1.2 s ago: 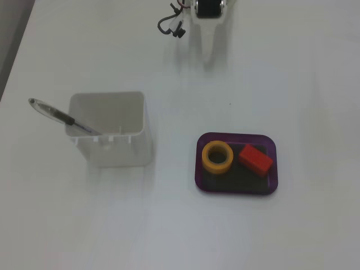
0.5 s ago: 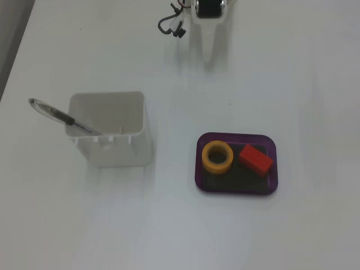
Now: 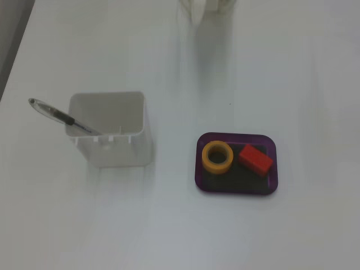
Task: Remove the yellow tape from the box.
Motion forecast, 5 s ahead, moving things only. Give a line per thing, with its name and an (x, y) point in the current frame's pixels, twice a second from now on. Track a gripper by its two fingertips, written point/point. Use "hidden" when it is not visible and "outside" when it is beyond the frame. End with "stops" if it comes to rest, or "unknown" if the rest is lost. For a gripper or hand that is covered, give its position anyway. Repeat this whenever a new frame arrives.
yellow tape roll: (217, 157) (217, 157) (217, 157) (217, 158) (216, 160) (215, 158) (215, 144) (213, 113) (209, 98) (205, 104) (204, 105)
white robot gripper: (196, 24)/(202, 25) (213, 77)/(217, 74) (230, 130)/(232, 124) (228, 155)/(229, 141) (218, 158)/(219, 146) (215, 151)/(216, 145) (214, 135)/(215, 131) (212, 105)/(214, 101) (209, 90)/(210, 86) (203, 81)/(205, 78) (200, 60)/(202, 59)

